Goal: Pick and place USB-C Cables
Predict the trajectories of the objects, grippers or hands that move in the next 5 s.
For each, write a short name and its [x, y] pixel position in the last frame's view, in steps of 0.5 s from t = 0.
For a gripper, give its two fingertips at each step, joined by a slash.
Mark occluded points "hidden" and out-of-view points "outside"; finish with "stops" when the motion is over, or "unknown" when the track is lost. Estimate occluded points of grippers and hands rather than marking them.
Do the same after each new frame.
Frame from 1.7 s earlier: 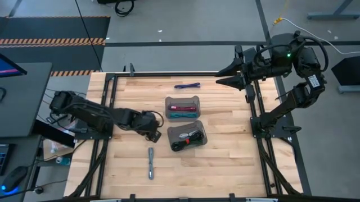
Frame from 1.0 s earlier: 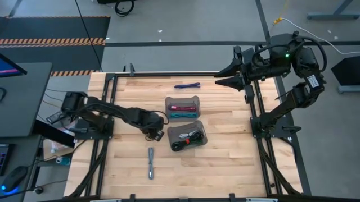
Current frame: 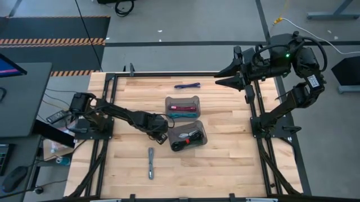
black coiled cable: [152, 131] [155, 113] [160, 101] [170, 100] [177, 98] [180, 102] [183, 104] [183, 105] [184, 110] stops
robot's left gripper: [156, 132]/[156, 133] [153, 118]/[153, 118] [161, 96]/[161, 96] [167, 100]/[167, 100] [176, 98]/[176, 99] [181, 103]/[181, 103] [181, 106]/[181, 106] [181, 106]/[181, 106] [181, 110]/[181, 110] [183, 109]/[184, 111] [187, 103]/[188, 106]
robot's right gripper: [216, 83]/[214, 77] [215, 83]/[214, 77] [208, 81]/[208, 76] [201, 79]/[201, 74] [203, 66]/[203, 60] [220, 50]/[221, 44] [223, 47]/[225, 42] [215, 49]/[217, 43] [214, 47]/[216, 41] [214, 47]/[216, 42] [218, 46]/[221, 41]

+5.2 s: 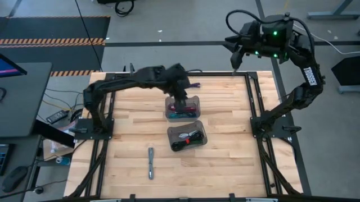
robot's left gripper: [187, 95]/[188, 99] [171, 85]/[172, 89] [164, 88]/[166, 92] [164, 88]/[166, 93] [162, 89]/[164, 93] [162, 88]/[164, 92] [159, 85]/[161, 89] stops
robot's right gripper: [222, 44]/[225, 40] [218, 36]/[221, 32] [204, 53]/[207, 50] [199, 65]/[201, 62] [205, 64]/[207, 62] [205, 74]/[207, 71] [192, 82]/[194, 77] [188, 86]/[189, 82] [187, 89]/[188, 86] [193, 82]/[194, 78] [194, 89]/[196, 86]

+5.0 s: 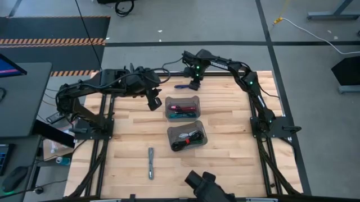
robot's right gripper: [194, 88]/[195, 85] [196, 93]/[198, 90] [187, 87]/[188, 83] [191, 86]/[192, 82] [194, 89]/[195, 86] [196, 83]/[197, 79] [194, 83]/[195, 80] [192, 85]/[194, 81] [195, 92]/[197, 88] [194, 86]/[196, 81] [194, 85]/[195, 81]

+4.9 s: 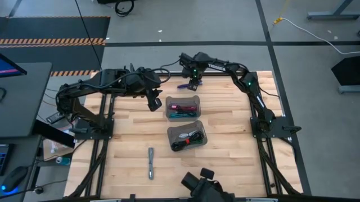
purple bundled cable: [190, 85] [191, 85] [190, 84] [190, 83] [189, 78] [187, 73] [186, 85] [184, 108] [188, 127] stops
robot's right gripper: [194, 85]/[195, 81] [193, 84]/[195, 81] [195, 89]/[196, 85] [195, 87]/[196, 87] [194, 81]/[194, 81] [194, 76]/[194, 76] [198, 89]/[198, 88] [198, 115]/[197, 114] [200, 133]/[200, 132] [201, 138]/[201, 137] [194, 133]/[194, 133]

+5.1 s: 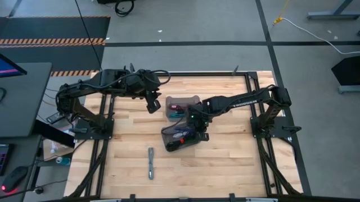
purple bundled cable: [186, 128] [181, 130] [179, 134] stops
robot's left gripper: [159, 90]/[161, 94] [159, 90]/[161, 94] [159, 90]/[161, 94] [159, 90]/[161, 94] [152, 106]/[155, 109] [143, 130]/[146, 133] [150, 153]/[153, 155] [146, 152]/[150, 154] [149, 153]/[153, 154] [150, 159]/[158, 162] [149, 160]/[156, 162]
robot's right gripper: [195, 132]/[195, 132] [189, 131]/[189, 131] [189, 134]/[188, 132] [187, 133]/[186, 128] [189, 102]/[189, 95] [207, 76]/[210, 69] [212, 74]/[215, 66] [211, 76]/[213, 69] stops

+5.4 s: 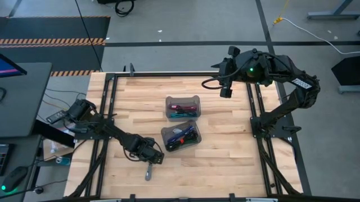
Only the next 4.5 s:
gray bundled cable: [150, 164] [149, 158] [150, 146] [154, 123] [169, 116] [179, 128] [182, 133] [182, 134] [181, 136] [181, 138]
robot's left gripper: [150, 158]/[152, 159] [149, 154]/[150, 155] [153, 140]/[153, 140] [159, 117]/[159, 118] [172, 113]/[172, 114] [188, 125]/[188, 125] [185, 128]/[185, 129] [184, 136]/[185, 137] [186, 134]/[188, 139] [179, 116]/[181, 118]

